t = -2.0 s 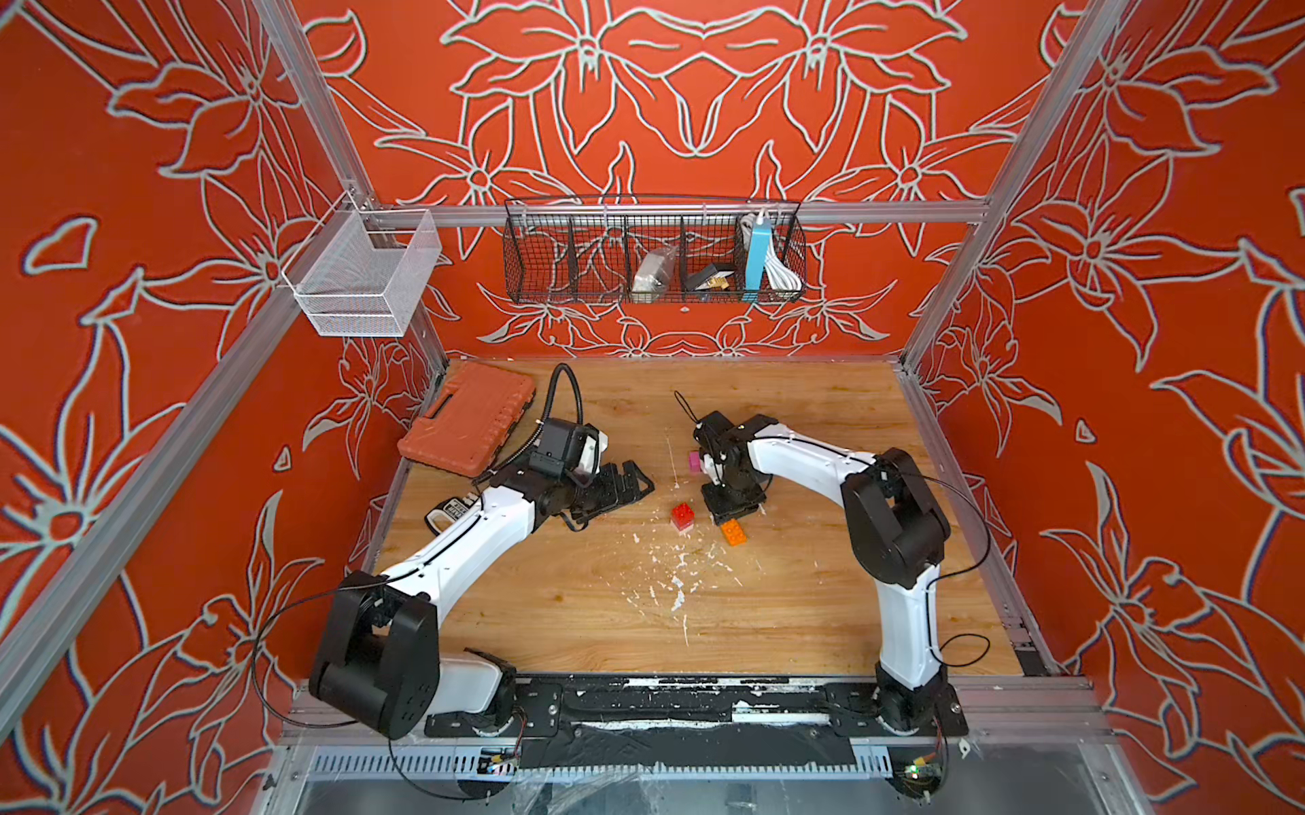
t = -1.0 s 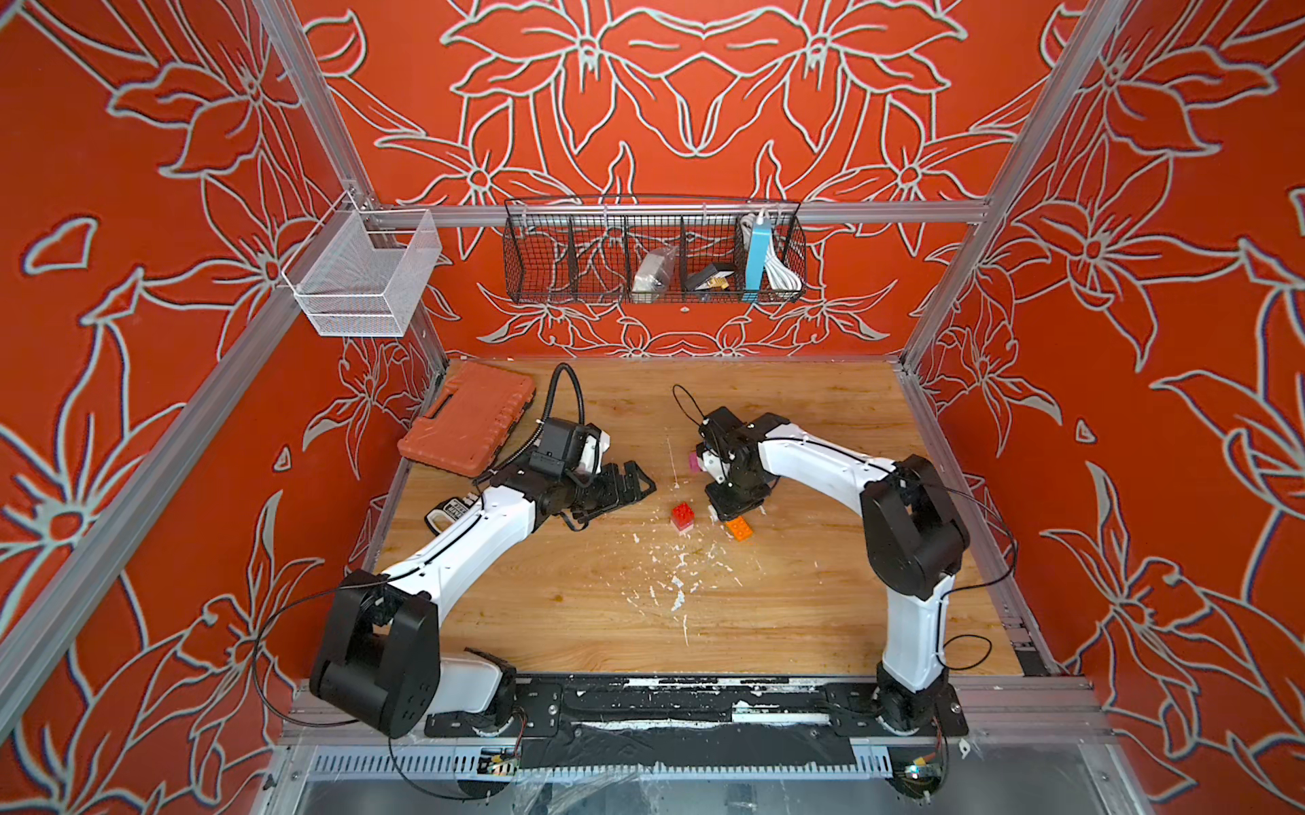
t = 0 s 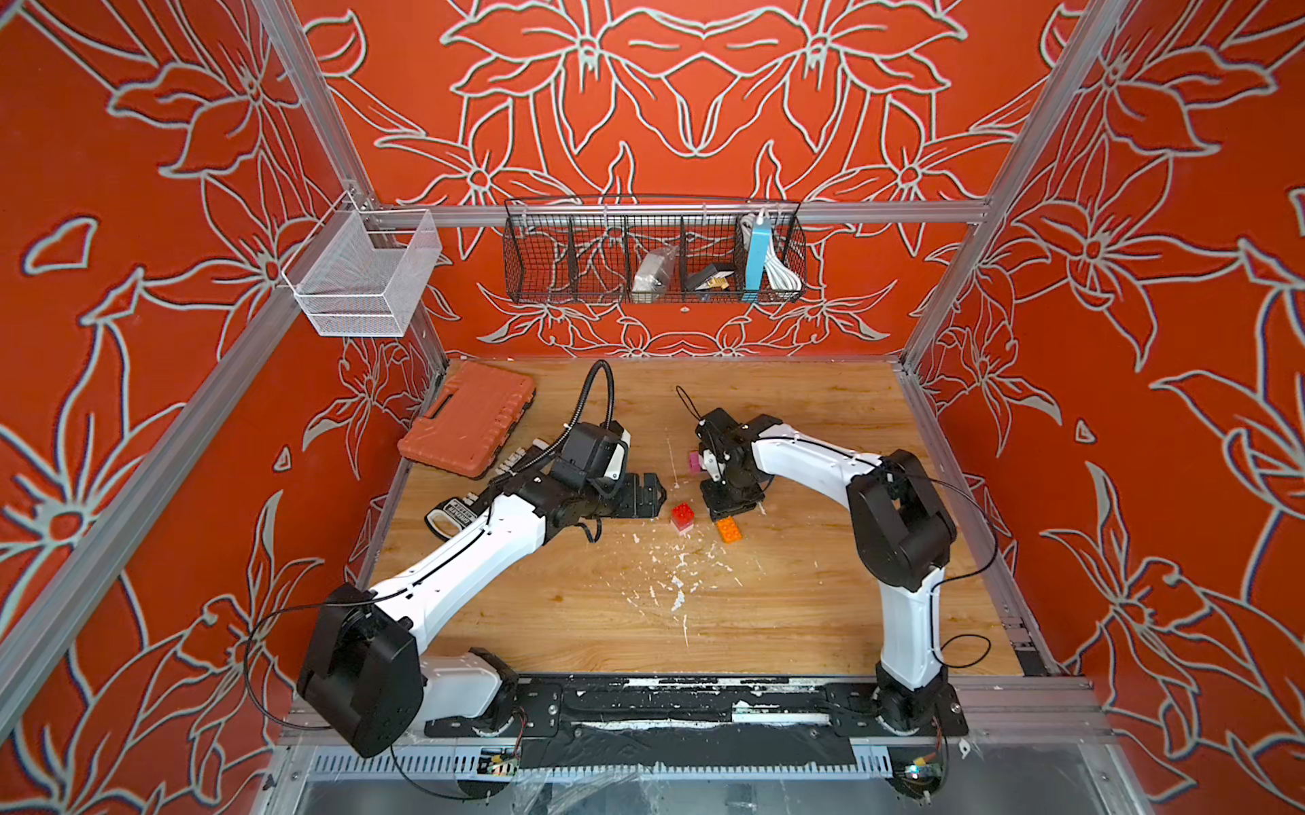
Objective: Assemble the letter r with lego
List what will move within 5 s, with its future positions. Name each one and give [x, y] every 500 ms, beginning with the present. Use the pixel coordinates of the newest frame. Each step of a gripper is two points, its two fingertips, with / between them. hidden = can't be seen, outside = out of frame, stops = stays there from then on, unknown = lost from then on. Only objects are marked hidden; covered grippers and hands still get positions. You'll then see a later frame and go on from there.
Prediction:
robot's left gripper: [619, 497]/[665, 496] [619, 497]/[665, 496] [619, 497]/[665, 496] [614, 495]/[661, 494] [606, 494]/[653, 493] [606, 527]/[650, 518] [625, 518]/[653, 495] stops

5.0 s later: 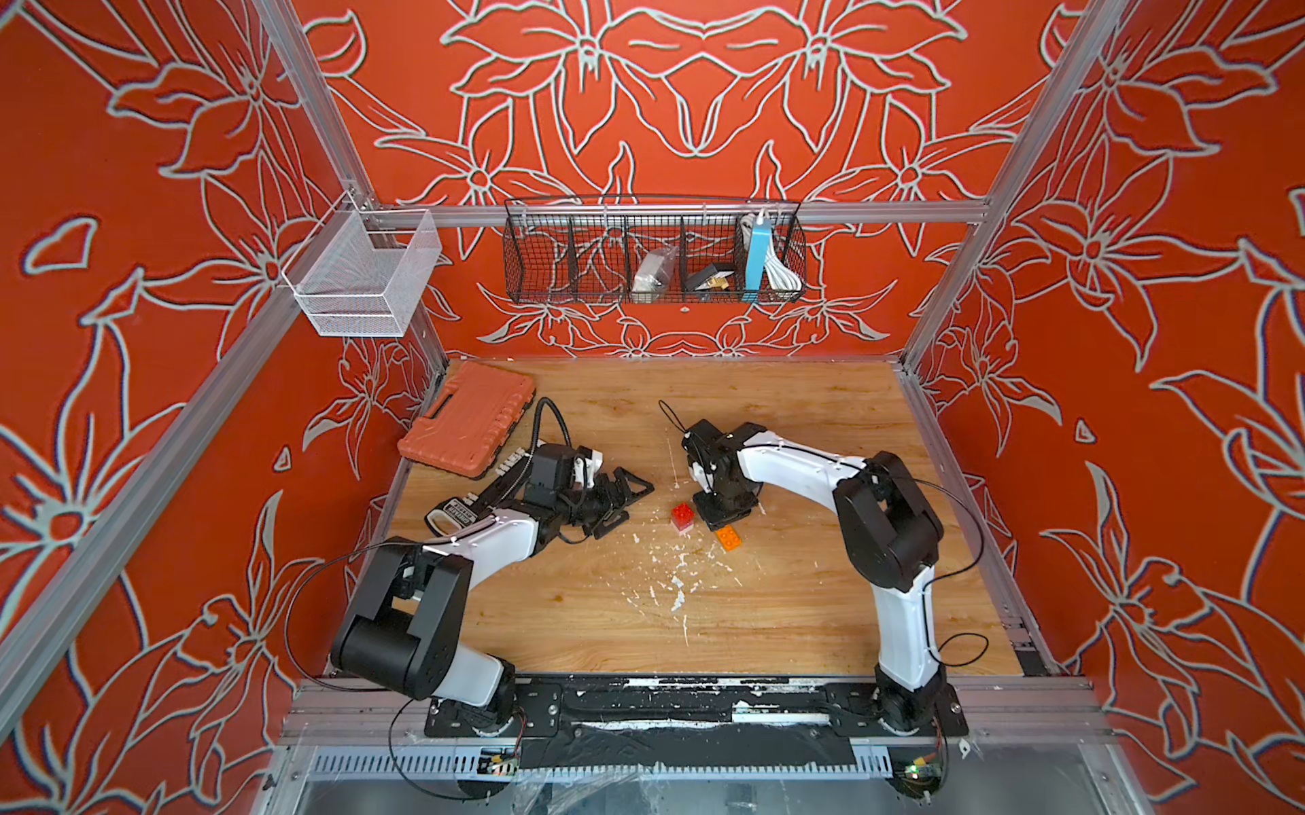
robot's left gripper: [629, 515]/[652, 489] [626, 516]/[651, 490] [616, 513]/[654, 494] [619, 511]/[655, 496] [632, 512]/[663, 493] [633, 512]/[663, 493] [633, 512]/[663, 492] [633, 512]/[663, 492] [620, 514]/[655, 495] [618, 508]/[663, 502] [617, 524]/[664, 522]
robot's right gripper: [712, 528]/[725, 522] [715, 532]/[728, 526] [718, 533]/[731, 528] [705, 498]/[718, 493] [706, 517]/[719, 512] [707, 516]/[720, 512] [706, 516]/[720, 511] [709, 521]/[723, 517] [708, 520]/[722, 515] [725, 537]/[739, 532] [724, 539]/[741, 533]

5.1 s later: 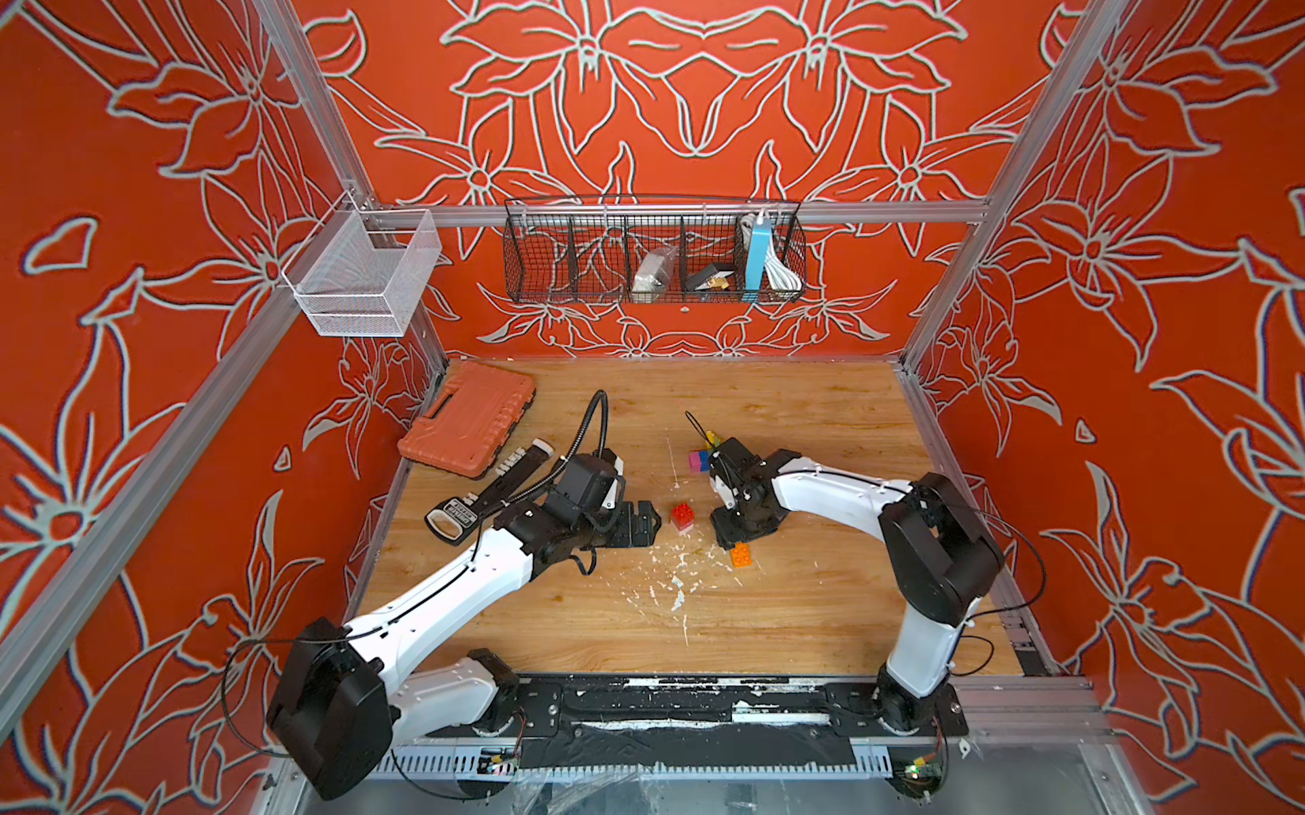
orange lego brick: [740, 552] hidden hidden [724, 501] [683, 473] hidden [685, 513] stops
small white lego brick: hidden hidden hidden [718, 495] [681, 460] hidden hidden hidden hidden hidden hidden
robot's left gripper: [613, 525]/[660, 523] [609, 549]/[658, 554] [612, 547]/[660, 551] [615, 547]/[662, 547] [630, 535]/[661, 517] [626, 534]/[652, 510] stops
robot's right gripper: [720, 542]/[747, 533] [728, 551]/[758, 540] [733, 557]/[752, 553] [739, 554]/[753, 551] [688, 490]/[702, 485] [680, 502]/[694, 497] [678, 513]/[692, 507] stops

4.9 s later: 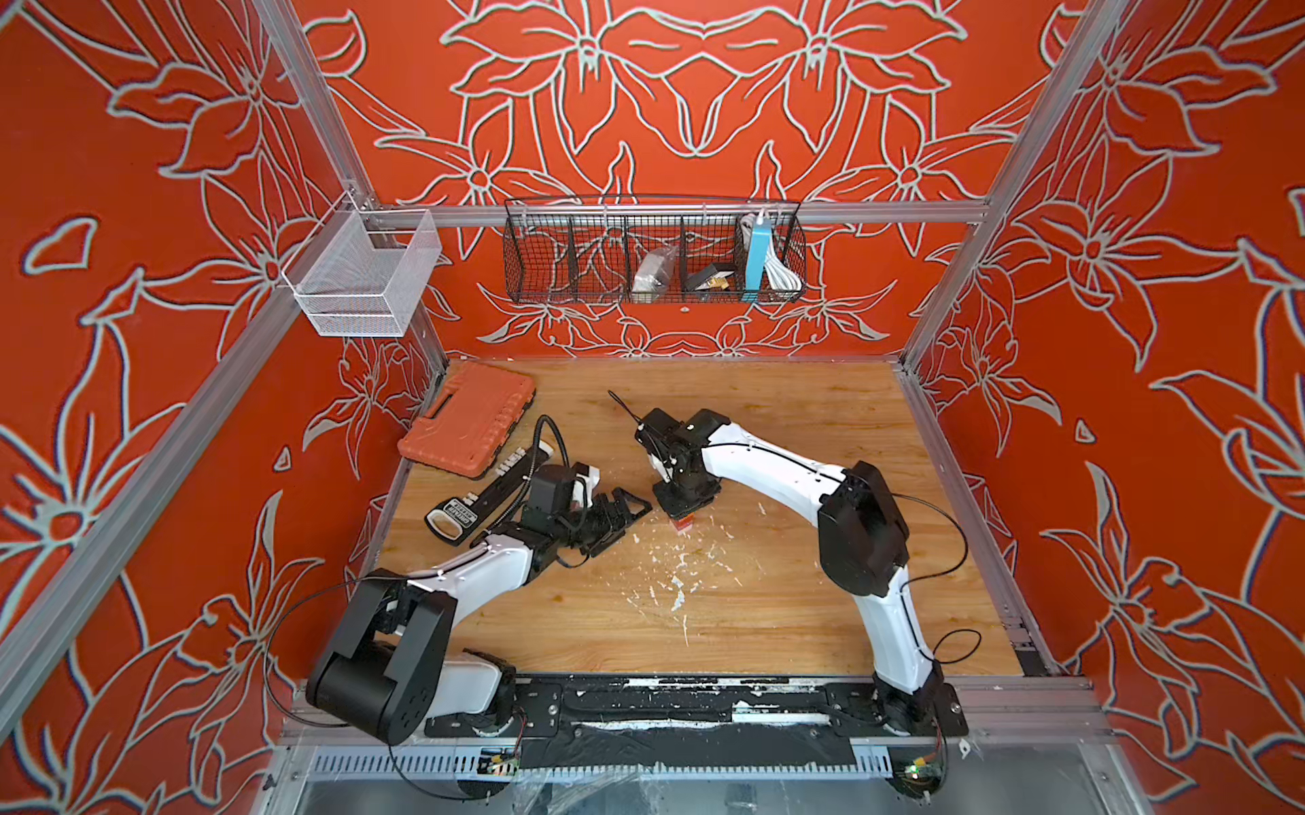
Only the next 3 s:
robot's left gripper: [625, 531]/[650, 508] [593, 497]/[630, 477] [600, 508]/[638, 488] [601, 509]/[639, 489] [557, 467]/[602, 456] [520, 480]/[568, 481] [514, 491]/[559, 490]
robot's right gripper: [676, 522]/[689, 514] [679, 516]/[692, 512] [690, 509]/[698, 515] [697, 517]/[715, 529] [751, 463]/[794, 467] [807, 468]/[857, 459] [835, 483]/[886, 481]

